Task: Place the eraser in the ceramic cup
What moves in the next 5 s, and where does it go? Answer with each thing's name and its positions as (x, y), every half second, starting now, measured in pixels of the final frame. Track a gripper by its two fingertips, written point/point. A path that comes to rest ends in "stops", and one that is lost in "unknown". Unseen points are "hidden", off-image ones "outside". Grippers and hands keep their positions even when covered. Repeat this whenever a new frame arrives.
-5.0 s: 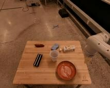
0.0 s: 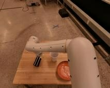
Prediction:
black striped eraser: (38, 60) (38, 60) (38, 60) (38, 60) (38, 60) (38, 60) (38, 60) (38, 60) (38, 60) (38, 59) (38, 56)
robot's right gripper: (44, 59)/(39, 53) (45, 59)/(40, 52) (45, 59)/(40, 53) (44, 59)/(39, 53) (44, 56)/(40, 52) (44, 57)/(40, 52) (42, 59)/(35, 53) (41, 60)/(33, 55) (41, 61)/(34, 57) (39, 59)/(36, 58) (40, 56)/(37, 55)

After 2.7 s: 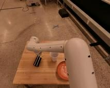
black striped eraser: (38, 60) (38, 60) (38, 60) (38, 60) (38, 58) (39, 55) (42, 52) (46, 49) (51, 46) (54, 48) (55, 48)
robot's right gripper: (44, 58)/(37, 52) (42, 59)/(34, 54) (41, 60)/(33, 56) (40, 61)/(35, 58) (39, 58)/(36, 57) (40, 55)/(38, 53) (42, 53)/(40, 52) (47, 48)/(46, 48) (51, 46)/(50, 46) (55, 47)/(54, 47) (57, 49)/(52, 46)

